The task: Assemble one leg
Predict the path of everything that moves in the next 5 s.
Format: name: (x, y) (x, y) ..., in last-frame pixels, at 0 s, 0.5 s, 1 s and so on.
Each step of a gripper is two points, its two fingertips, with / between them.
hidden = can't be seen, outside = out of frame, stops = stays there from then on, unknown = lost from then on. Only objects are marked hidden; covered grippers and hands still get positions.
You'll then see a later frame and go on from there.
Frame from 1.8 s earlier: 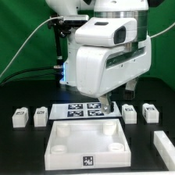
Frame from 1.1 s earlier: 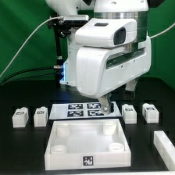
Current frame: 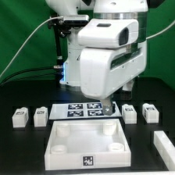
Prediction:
white square tabletop: (88, 144) (88, 144) (88, 144) (89, 145) (91, 145) (92, 146) (114, 153) (126, 156) stops
gripper: (110, 112)/(124, 101) (88, 116)/(85, 105) (86, 133)/(84, 120) (85, 130)/(84, 123) (84, 127)/(84, 126) (84, 127)/(84, 126) (108, 134)/(108, 133) (115, 136)/(115, 134) (116, 143)/(113, 129) (116, 143)/(112, 128) (117, 139)/(117, 124)

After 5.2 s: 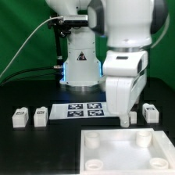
white table leg with tags: (151, 113) (151, 113) (151, 113) (151, 113) (151, 113) (151, 113) (151, 113) (151, 113) (153, 113) (153, 110) (152, 103)
gripper: (125, 126)/(130, 114) (134, 118)/(151, 109) (142, 109)/(169, 105) (142, 107)/(169, 105) (144, 109)/(170, 109) (143, 110)/(168, 110) (145, 112)/(169, 112) (146, 114)/(165, 114) (150, 114)/(161, 114) (150, 114)/(161, 114) (147, 98)/(159, 97)

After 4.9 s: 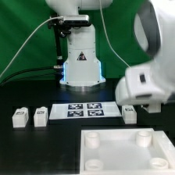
white table leg with tags: (151, 104) (154, 98) (153, 85) (150, 71) (152, 86) (157, 113) (159, 133) (163, 142) (164, 142) (163, 138) (160, 138)
gripper: (147, 104)/(159, 103) (149, 92)/(162, 90) (138, 72)/(153, 70) (142, 61)/(158, 59) (142, 68)/(159, 66) (148, 106)/(166, 103) (150, 124)/(167, 121) (154, 133)/(172, 130) (154, 126)/(171, 123) (152, 126)/(168, 123) (150, 128)/(167, 126)

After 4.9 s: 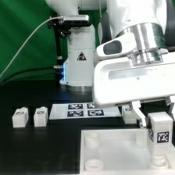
white table leg with tags: (160, 138) (161, 140) (161, 141) (159, 143) (158, 147) (158, 147) (158, 147) (158, 147) (158, 147) (160, 147) (161, 147)
gripper: (151, 127)/(168, 124) (151, 129)/(168, 127) (151, 126)/(167, 124) (150, 132)/(167, 129) (149, 138)/(165, 136) (140, 141)/(173, 136) (139, 142)/(173, 136) (142, 133)/outside (139, 136)/outside (146, 141)/outside (151, 141)/(168, 137)

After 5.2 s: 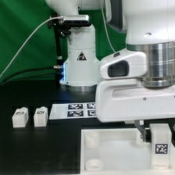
gripper: (151, 141)/(169, 140) (151, 139)/(166, 144) (160, 138)/(166, 145) (154, 135)/outside (144, 138)/outside (152, 141)/outside (153, 140)/(170, 144) (159, 139)/(165, 147) (150, 133)/outside (143, 138)/outside (141, 143)/outside

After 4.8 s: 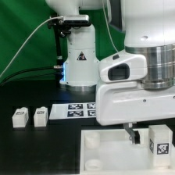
white table leg with tags: (160, 148) (160, 148) (160, 148) (160, 148) (160, 149) (160, 149) (159, 149) (160, 149) (160, 149) (157, 148) (156, 148)
gripper: (140, 143)/outside (150, 141)/(168, 140) (153, 138)/(167, 143) (157, 138)/(163, 146) (146, 137)/outside (142, 143)/outside (144, 144)/outside (148, 142)/(163, 146) (153, 138)/(155, 146) (156, 137)/(154, 145) (172, 119)/(173, 134)

